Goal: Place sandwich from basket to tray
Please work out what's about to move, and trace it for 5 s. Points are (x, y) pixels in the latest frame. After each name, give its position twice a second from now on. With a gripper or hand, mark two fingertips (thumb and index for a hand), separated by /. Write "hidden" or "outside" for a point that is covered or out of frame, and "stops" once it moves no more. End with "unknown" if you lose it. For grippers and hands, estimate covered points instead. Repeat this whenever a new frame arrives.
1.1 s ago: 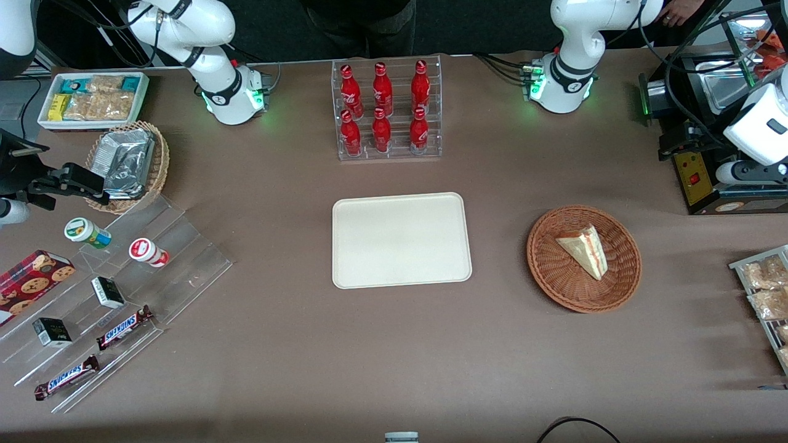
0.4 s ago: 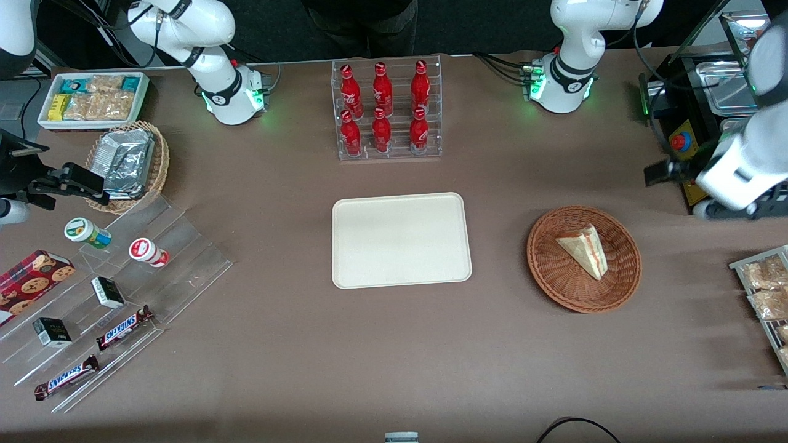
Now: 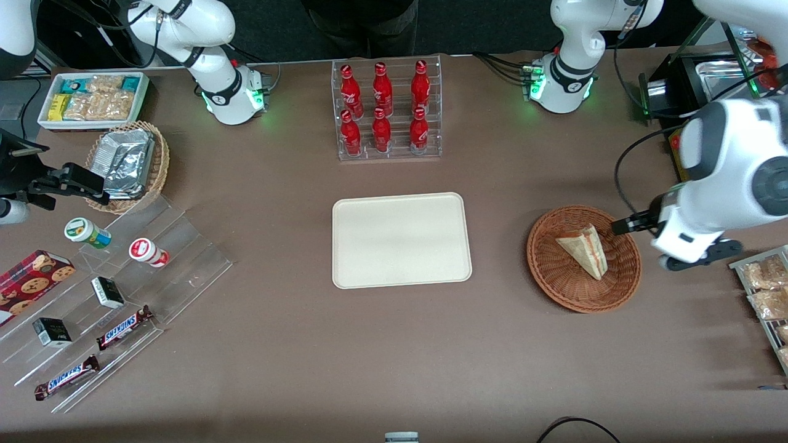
wrapped triangular sandwich: (585, 251) (585, 251) (585, 251) (585, 251) (579, 247) (573, 243) (562, 239) (493, 244) (424, 250) (401, 250) (396, 249)
human hand on the right: outside outside outside outside outside outside (467, 11)/(478, 15) (444, 27)/(452, 33) (421, 42)/(426, 50) (407, 45)/(413, 54) (399, 43)/(405, 52)
gripper: (619, 227)/(659, 215) (589, 250)/(617, 229) (583, 251)/(606, 228) (576, 246)/(598, 224) (578, 245)/(590, 232) (589, 239)/(595, 233) (557, 220)/(562, 217) (465, 219)/(471, 217) (410, 231)/(415, 230) (396, 233)/(401, 233) (388, 234)/(409, 231)

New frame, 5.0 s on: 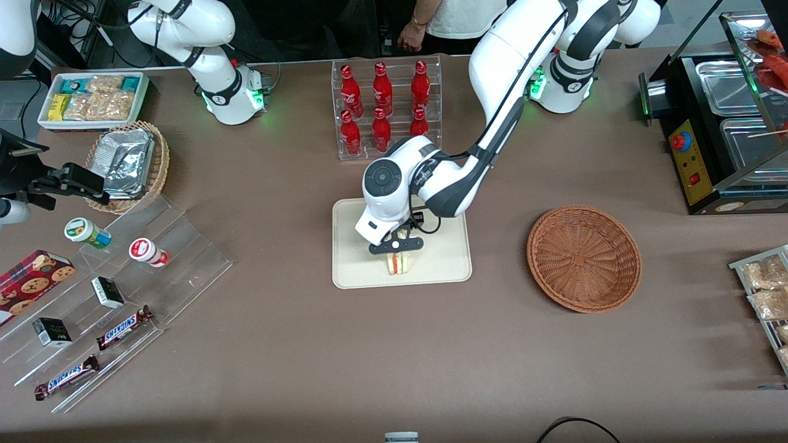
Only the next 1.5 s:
gripper: (389, 234)/(408, 231) (399, 229)/(434, 220) (484, 210)/(525, 192) (589, 186)/(637, 172)

